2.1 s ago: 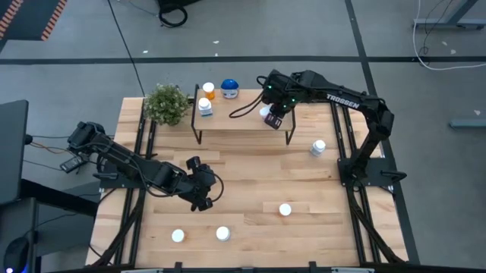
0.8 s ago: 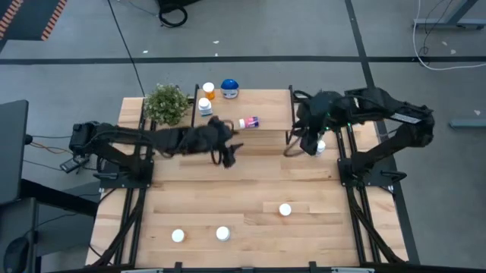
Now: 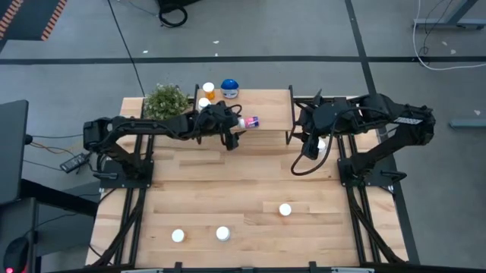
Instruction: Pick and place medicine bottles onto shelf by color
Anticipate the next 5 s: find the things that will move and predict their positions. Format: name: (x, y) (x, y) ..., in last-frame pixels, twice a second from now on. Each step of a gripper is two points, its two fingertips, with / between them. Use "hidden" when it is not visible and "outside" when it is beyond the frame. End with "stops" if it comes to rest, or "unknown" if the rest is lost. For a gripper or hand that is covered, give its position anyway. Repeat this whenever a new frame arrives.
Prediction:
pink-labelled bottle: (248, 123) (248, 123) (248, 122) (248, 120) (244, 117) (229, 112) (219, 103) hidden hidden hidden hidden
robot's left gripper: (241, 117)/(245, 131) (241, 120)/(245, 133) (241, 118)/(245, 132) (241, 119)/(245, 130) (238, 114)/(241, 123) (220, 108)/(222, 118) (210, 100)/(211, 111) (217, 102)/(214, 112) (226, 109)/(219, 114) (228, 107)/(219, 111) (229, 107)/(220, 110)

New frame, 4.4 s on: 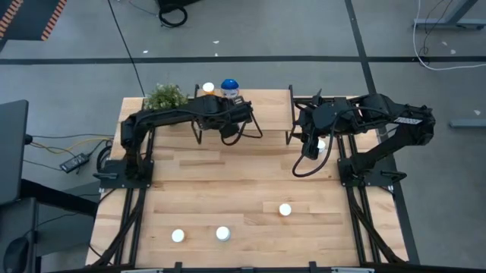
robot's left gripper: (227, 107)/(218, 110) (230, 108)/(220, 111) (231, 107)/(221, 111) (231, 103)/(220, 109) (226, 94)/(217, 103) (217, 90)/(214, 100) (218, 116)/(219, 118) (215, 136)/(216, 136) (236, 143)/(236, 143) (240, 132)/(240, 132) (227, 130)/(227, 130)
robot's right gripper: (291, 135)/(293, 125) (291, 135)/(293, 125) (291, 135)/(293, 125) (291, 135)/(293, 125) (291, 135)/(293, 125) (291, 136)/(293, 126) (291, 140)/(293, 130) (289, 148)/(293, 139) (288, 153)/(294, 146) (292, 151)/(298, 144) (296, 144)/(303, 137)

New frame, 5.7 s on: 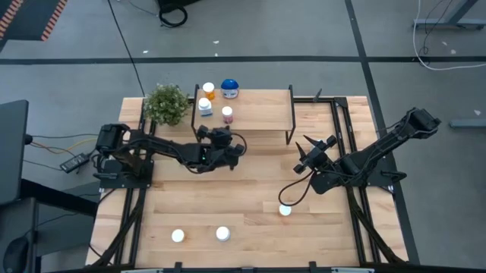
robot's left gripper: (228, 126)/(228, 127) (227, 122)/(227, 122) (228, 118)/(229, 118) (232, 123)/(232, 123) (244, 167)/(244, 167) (247, 167)/(247, 167) (248, 166)/(248, 166) (247, 172)/(247, 173) stops
robot's right gripper: (296, 141)/(303, 135) (296, 141)/(303, 135) (296, 141)/(303, 135) (296, 142)/(303, 135) (288, 156)/(293, 148) (289, 198)/(289, 187) (286, 215)/(286, 199) (284, 220)/(286, 204) (283, 217)/(285, 201) stops

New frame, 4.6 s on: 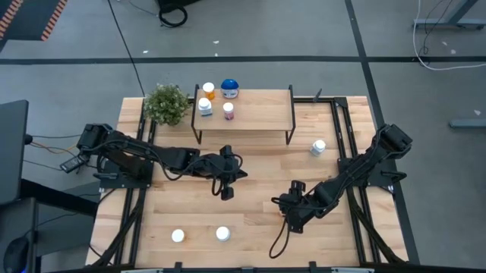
orange pill bottle: hidden hidden hidden hidden (270, 101) (265, 96) (261, 92) (258, 91) stops
robot's right gripper: (284, 216)/(286, 201) (285, 216)/(286, 204) (281, 201)/(281, 189) (265, 151)/(268, 139) (265, 105)/(270, 95) (258, 94)/(263, 85) (250, 91)/(255, 83) (257, 91)/(262, 83) (256, 95)/(261, 88) stops

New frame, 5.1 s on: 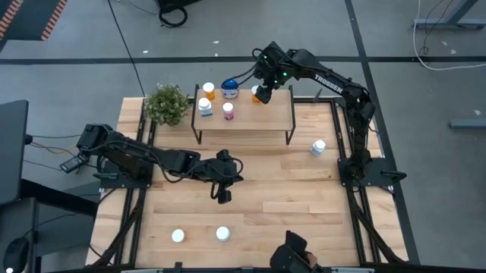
white bottle with blue label: (317, 148) (317, 148) (317, 148) (317, 148) hidden hidden hidden hidden hidden hidden (305, 131)
robot's right gripper: (257, 96)/(263, 86) (282, 107)/(290, 97) (301, 107)/(311, 98) (316, 138)/(326, 130) (315, 150)/(325, 142) (316, 147)/(326, 140) (316, 149)/(325, 143) (313, 148)/(322, 142) (315, 150)/(323, 144) (317, 151)/(324, 146) (310, 130)/(316, 125)

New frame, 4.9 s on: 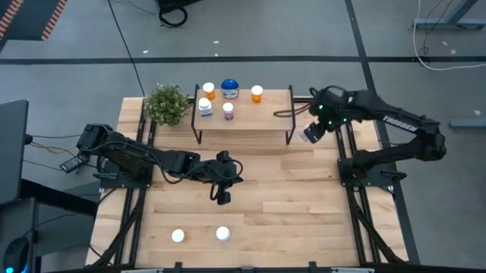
white bottle with blue label: (308, 133) (294, 123) (285, 119) (276, 114) (269, 111) (269, 113) (269, 113) (267, 112) (263, 112) stops
robot's right gripper: (309, 133)/(316, 128) (296, 124)/(302, 117) (277, 118)/(282, 110) (269, 115)/(274, 108) (266, 114)/(274, 104) (273, 110)/(280, 100) (281, 119)/(287, 109) (277, 115)/(284, 106) (270, 115)/(276, 106) (269, 118)/(274, 109) (264, 124)/(267, 113)

